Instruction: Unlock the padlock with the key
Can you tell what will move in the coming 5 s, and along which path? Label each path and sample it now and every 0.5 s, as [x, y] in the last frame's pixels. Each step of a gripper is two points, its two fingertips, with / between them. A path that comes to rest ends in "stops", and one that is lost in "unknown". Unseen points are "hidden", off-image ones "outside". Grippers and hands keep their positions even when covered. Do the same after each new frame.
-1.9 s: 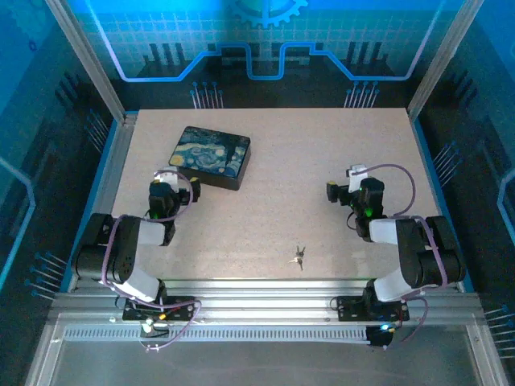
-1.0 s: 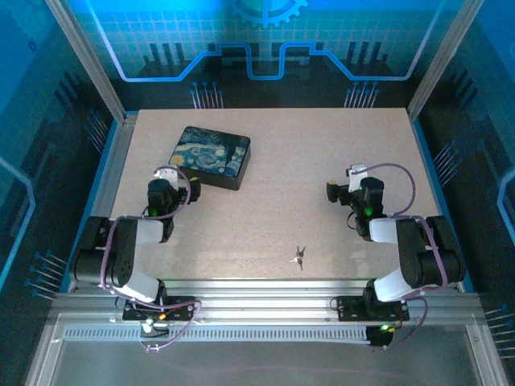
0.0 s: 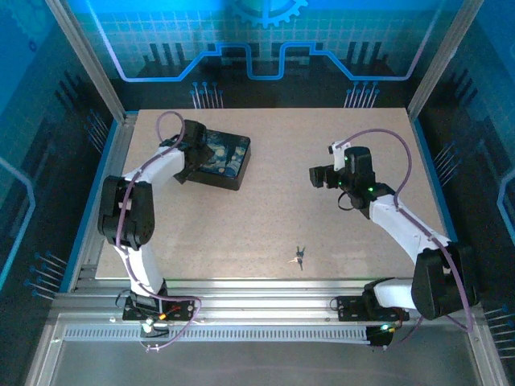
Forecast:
Starry Night tin box: [211, 158] [250, 158] [278, 166] [281, 176] [261, 177] [245, 178] [236, 179] [256, 180] [276, 181] stops
small silver padlock: hidden hidden hidden hidden hidden hidden [254, 194] [265, 201] [277, 207] stops
robot's left gripper: [181, 170]/[201, 153] [207, 161]/[224, 153] [257, 171]/[274, 174] [239, 161]/[260, 161] [211, 166]/[235, 163] [184, 186]/[211, 177] [199, 190]/[219, 181] [234, 172]/[250, 173] [222, 162]/[245, 163] [203, 185]/[228, 183] [202, 192]/[227, 188]
robot's right gripper: [316, 166]/[343, 163] [320, 170]/[347, 167] [318, 168]/[342, 169] [304, 178]/[325, 180] [245, 204]/[265, 199] [241, 191]/[261, 185] [265, 186]/[285, 183] [298, 168]/[320, 171] [304, 177]/[325, 180] [304, 236]/[315, 238] [300, 253]/[310, 256]

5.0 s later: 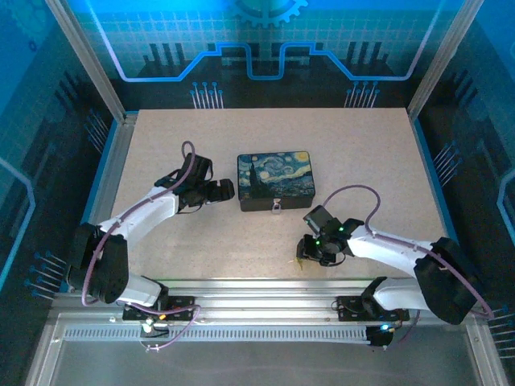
bunch of small keys: [299, 257] [299, 257] [299, 257] [291, 252] [286, 244] [286, 244] [285, 243] [284, 241] [282, 240] [282, 233] [283, 221]
robot's left gripper: [202, 192]/[227, 188] [202, 192]/[227, 188] [202, 194]/[227, 190] [201, 194]/[226, 191] [211, 196]/[235, 194] [221, 196]/[244, 192] [217, 197]/[241, 193] [214, 197]/[238, 193] [214, 196]/[238, 193] [217, 197]/[241, 194] [236, 203]/[255, 198]
robot's right gripper: [300, 253]/[310, 256] [301, 253]/[307, 256] [300, 252]/[305, 254] [287, 245]/[288, 246] [289, 231]/[290, 231] [296, 228]/[305, 229] [286, 241]/[296, 241] [288, 243]/[295, 244] [288, 242]/[290, 242] [285, 234]/[285, 234] [284, 221]/[284, 221]

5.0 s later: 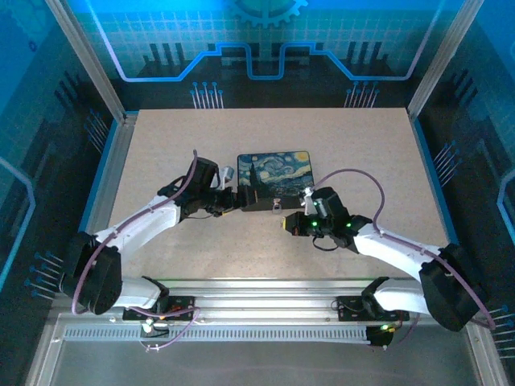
bunch of small keys: [283, 221] [264, 207] [250, 203] [249, 203] stops
robot's left gripper: [235, 203]/[255, 198] [252, 207]/[266, 190] [252, 209]/[261, 190] [248, 207]/[255, 192] [247, 203]/[253, 191] [245, 201]/[249, 191] [244, 201]/[249, 191] [244, 201]/[248, 191] [244, 200]/[246, 193] [243, 196]/[243, 195] [240, 198]/[242, 191]
robot's right gripper: [284, 221]/[284, 221] [265, 208]/[266, 208] [252, 205]/[252, 205] [251, 206]/[252, 206] [249, 204]/[249, 204] [249, 204]/[249, 204] [249, 204]/[250, 204] [247, 203]/[248, 203] [247, 204]/[247, 204] [247, 204]/[247, 204] [251, 209]/[251, 209]

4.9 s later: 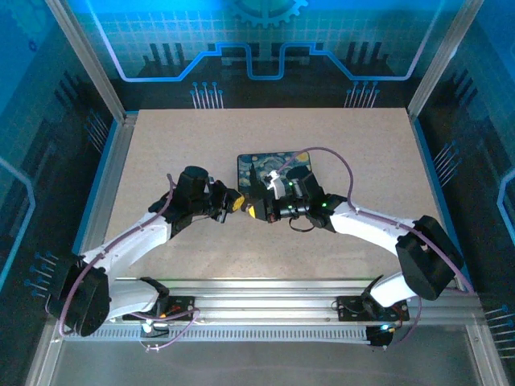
bunch of small keys: [246, 205] [244, 203] [240, 203] [241, 204] [243, 205] [240, 203] [237, 202] [237, 203] [236, 203] stops
robot's right gripper: [250, 209]/[251, 209] [246, 205]/[246, 205] [240, 204]/[241, 204] [241, 204]/[241, 204] [244, 207]/[245, 207] [246, 203]/[247, 203] [238, 202]/[238, 202] [237, 204]/[237, 204] [236, 204]/[239, 203] [237, 206]/[244, 204] [231, 204]/[237, 201]

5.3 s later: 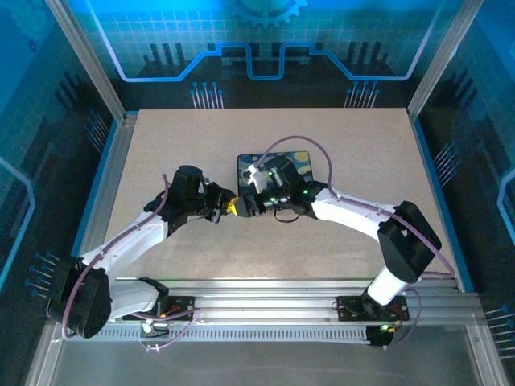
bunch of small keys: [232, 205] [232, 205] [232, 205] [240, 200] [245, 194] [245, 188] [245, 182] [244, 180] [243, 182] stops
robot's left gripper: [236, 197]/[237, 195] [236, 197]/[237, 195] [236, 197]/[236, 195] [231, 196]/[238, 181] [230, 191]/[234, 182] [237, 186]/[241, 175] [239, 180]/[242, 171] [240, 179]/[241, 173] [239, 177]/[240, 175] [237, 175]/[237, 175] [235, 172]/[236, 172]
robot's right gripper: [232, 206]/[237, 204] [232, 208]/[235, 206] [234, 208]/[235, 208] [241, 204]/[241, 204] [252, 182]/[252, 182] [252, 171]/[252, 171] [251, 172]/[251, 172] [245, 178]/[245, 178] [245, 177]/[245, 177] [243, 177]/[244, 179] [258, 175]/[263, 182]

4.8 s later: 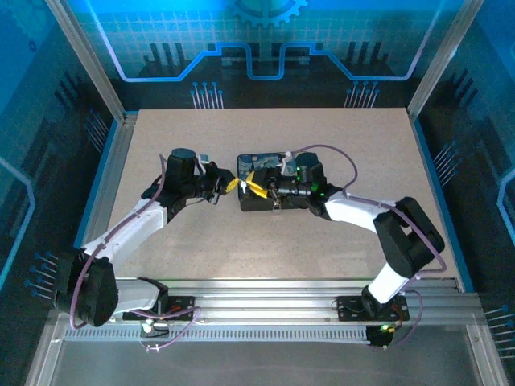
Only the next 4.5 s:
bunch of small keys: [243, 185] [245, 186] [247, 186] [249, 186] [250, 183] [251, 182] [252, 185] [253, 188] [276, 190] [304, 192]
robot's left gripper: [235, 175]/[236, 175] [240, 173]/[240, 173] [242, 175]/[242, 175] [243, 173]/[243, 173] [243, 172]/[244, 172] [244, 172]/[244, 172] [244, 172]/[244, 172] [237, 177]/[245, 168] [242, 203]/[257, 198] [265, 220]/[282, 219]
robot's right gripper: [248, 177]/[251, 184] [254, 176]/[259, 179] [249, 176]/[252, 178] [246, 177]/[247, 178] [247, 175]/[249, 178] [251, 174]/[252, 176] [249, 177]/[249, 177] [252, 182]/[252, 182] [283, 186]/[283, 186] [311, 193]/[311, 193]

